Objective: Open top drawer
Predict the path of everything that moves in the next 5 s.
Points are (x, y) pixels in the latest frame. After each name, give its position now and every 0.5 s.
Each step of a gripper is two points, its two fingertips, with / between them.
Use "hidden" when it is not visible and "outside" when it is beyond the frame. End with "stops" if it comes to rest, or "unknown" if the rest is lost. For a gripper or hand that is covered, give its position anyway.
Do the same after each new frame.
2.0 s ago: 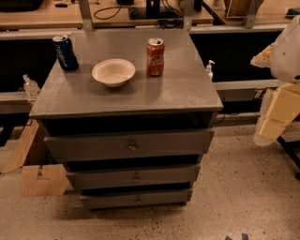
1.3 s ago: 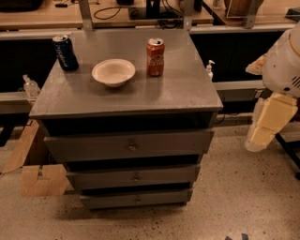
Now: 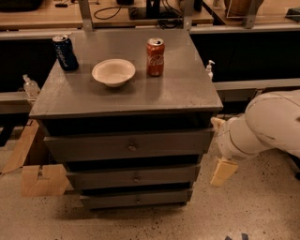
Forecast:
robot gripper with yellow fingers: (212, 120)/(214, 184) (206, 123)/(210, 185) (200, 124)/(206, 183) (192, 125)/(202, 180) (189, 124)/(201, 176) (188, 129)/(198, 172) (187, 139)/(192, 162) (188, 147)/(190, 153) (188, 146)/(190, 150) stops

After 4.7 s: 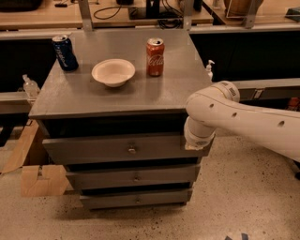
gray wooden top drawer: (129, 142) (129, 142) (129, 142) (129, 142) (129, 142) (129, 142) (129, 142) (129, 142) (129, 143) (129, 147) (129, 148)
robot gripper with yellow fingers: (188, 146)/(190, 149) (188, 146)/(190, 149) (188, 146)/(190, 149) (188, 146)/(190, 149) (188, 142)/(191, 155) (187, 136)/(193, 164) (186, 129)/(195, 173) (186, 130)/(194, 172) (187, 140)/(192, 164) (191, 150)/(193, 157) (191, 150)/(193, 155)

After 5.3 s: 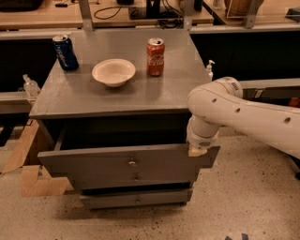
gray wooden top drawer: (129, 149) (129, 149) (129, 149) (129, 149) (129, 149) (129, 149) (129, 149) (129, 150) (129, 152) (129, 154) (129, 156)
robot gripper with yellow fingers: (192, 150)/(194, 156) (192, 150)/(194, 156) (192, 150)/(194, 156) (192, 150)/(194, 156) (191, 147)/(194, 159) (190, 134)/(198, 173) (190, 128)/(201, 179) (188, 134)/(197, 177) (188, 148)/(193, 173) (189, 159)/(191, 171) (189, 164)/(191, 175)

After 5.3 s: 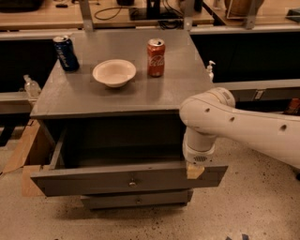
gray wooden top drawer: (129, 157) (129, 158) (128, 159) (128, 161) (128, 163) (128, 166) (127, 169) stops
robot gripper with yellow fingers: (189, 167)/(192, 178) (189, 169)/(191, 179) (189, 171)/(191, 180) (188, 173)/(190, 182) (188, 177)/(189, 187) (187, 185)/(189, 193) (187, 191)/(188, 202) (186, 195)/(187, 211) (190, 191)/(191, 205) (196, 184)/(198, 191) (191, 177)/(193, 181)

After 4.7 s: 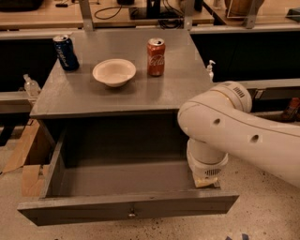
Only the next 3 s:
gray wooden top drawer: (127, 171) (127, 171) (127, 171) (127, 174) (127, 176) stops
robot gripper with yellow fingers: (198, 182)/(200, 186) (188, 175)/(190, 179) (185, 173)/(186, 178) (187, 187)/(189, 192) (187, 192)/(189, 196) (187, 191)/(188, 197) (186, 187)/(188, 201)

